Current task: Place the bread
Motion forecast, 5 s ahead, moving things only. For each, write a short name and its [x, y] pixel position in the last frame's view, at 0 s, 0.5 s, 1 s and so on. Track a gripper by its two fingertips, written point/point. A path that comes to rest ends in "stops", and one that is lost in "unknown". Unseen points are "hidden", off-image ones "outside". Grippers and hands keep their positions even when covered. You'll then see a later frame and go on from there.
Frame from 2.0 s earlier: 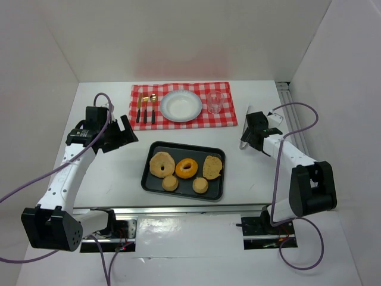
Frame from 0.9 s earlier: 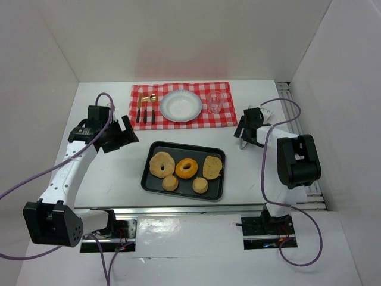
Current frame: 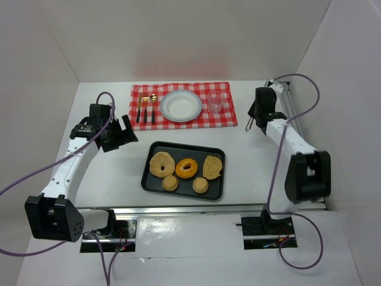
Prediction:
metal tongs: [256, 113] [226, 148] [227, 164] [227, 164] [225, 166] [222, 168] [224, 172] [224, 175] [220, 156] [212, 130] [197, 109]
bread slice: [213, 167] [213, 167] [213, 167] [213, 167] [211, 168] [208, 169] [207, 169] [207, 169] [199, 150] [191, 123] [179, 103]
robot's right gripper: [254, 110]/[256, 111] [224, 152]/[230, 152] [226, 167]/[234, 168] [227, 167]/[236, 167] [225, 170]/[235, 169] [221, 171]/[231, 170] [225, 170]/[237, 170] [222, 179]/[232, 178] [227, 162]/[229, 162] [214, 134]/[216, 134] [196, 112]/[198, 113]

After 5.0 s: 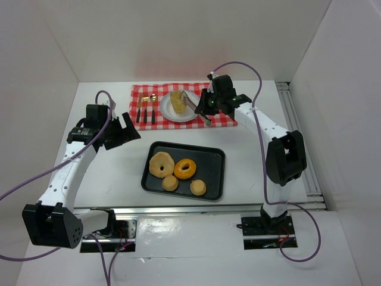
metal tongs: [196, 108] [197, 110] [193, 102] [198, 121] [190, 158] [189, 164] [189, 168] [188, 149] [199, 108] [193, 113] [197, 99]
large pale bagel: [161, 164] [161, 164] [161, 164] [161, 164] [161, 164] [163, 163] [162, 164] [161, 141] [181, 95] [178, 104] [178, 105]
robot's right gripper: [196, 112]/[198, 112] [196, 114]/[199, 114] [192, 106]/[200, 107] [201, 114]/[209, 114] [189, 168]/[197, 165] [190, 168]/[199, 164] [190, 172]/[195, 169] [190, 154]/[193, 152] [200, 113]/[203, 112] [192, 117]/[201, 116] [195, 103]/[206, 101]

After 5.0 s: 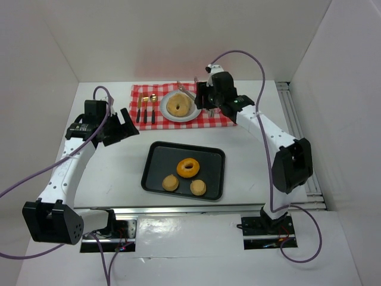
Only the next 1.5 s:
metal tongs: [197, 98] [252, 100] [254, 123] [254, 124]
robot's right gripper: [196, 101]/[207, 99] [255, 109]/[267, 113] [250, 116]/[266, 123] [259, 100]/[276, 110]

